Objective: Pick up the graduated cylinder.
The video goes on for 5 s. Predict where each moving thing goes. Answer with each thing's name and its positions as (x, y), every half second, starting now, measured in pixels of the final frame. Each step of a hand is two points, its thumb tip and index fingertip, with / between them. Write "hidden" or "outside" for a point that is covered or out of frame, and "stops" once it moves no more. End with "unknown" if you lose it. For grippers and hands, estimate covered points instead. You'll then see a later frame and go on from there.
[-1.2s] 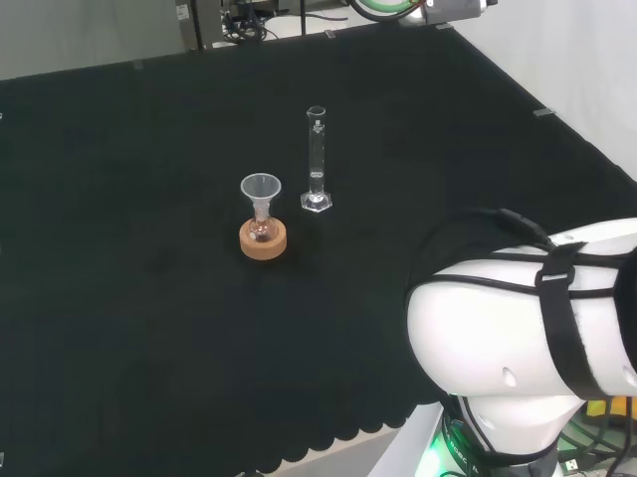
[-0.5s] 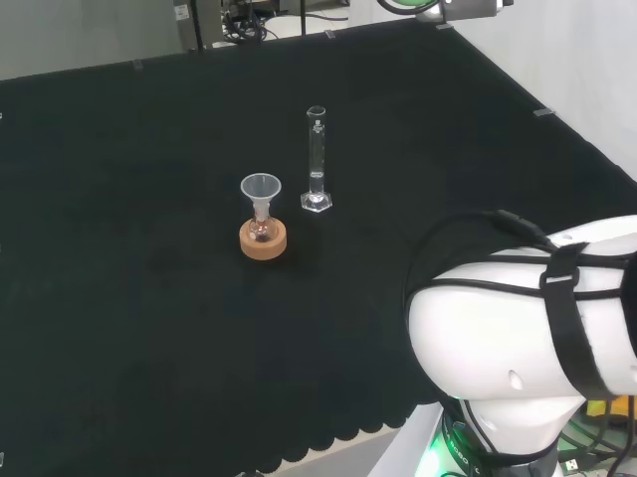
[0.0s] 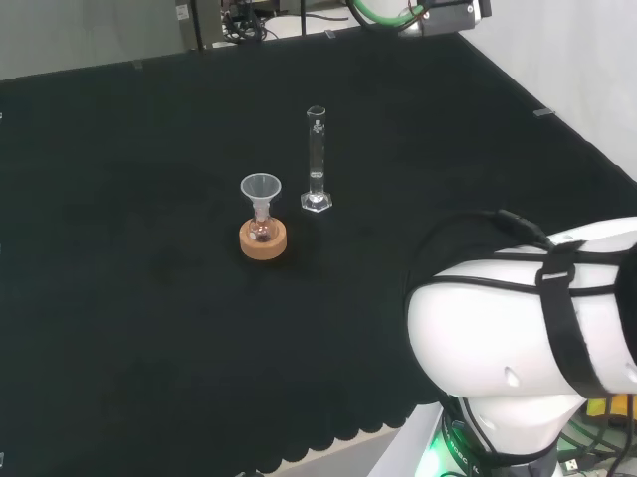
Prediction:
robot hand: outside (336, 14)/(352, 0) (338, 50)/(352, 19) (340, 84)/(351, 40) (341, 103)/(351, 59) (351, 89)/(359, 44) (354, 97)/(361, 52) (348, 132)/(355, 90) (342, 167)/(348, 128) (330, 162)/(331, 123) (312, 164)/(315, 125)

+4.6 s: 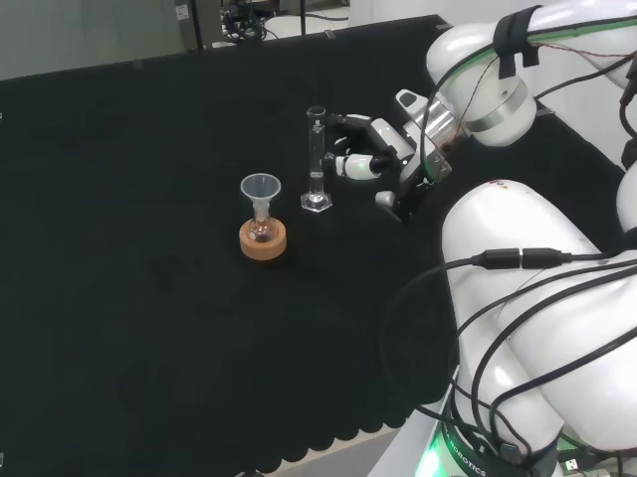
glass graduated cylinder: (317, 161) (317, 161) (317, 161) (317, 161) (317, 161) (317, 161) (317, 162) (316, 163) (320, 157) (321, 145) (327, 137)
robot hand: (327, 161)/(327, 122) (308, 165)/(312, 126) (307, 164)/(310, 128) (306, 164)/(308, 129) (304, 165)/(306, 132) (303, 166)/(304, 136) (305, 166)/(306, 139) (304, 164)/(304, 142) (308, 156)/(309, 137) (308, 147)/(307, 126) (314, 140)/(312, 116)

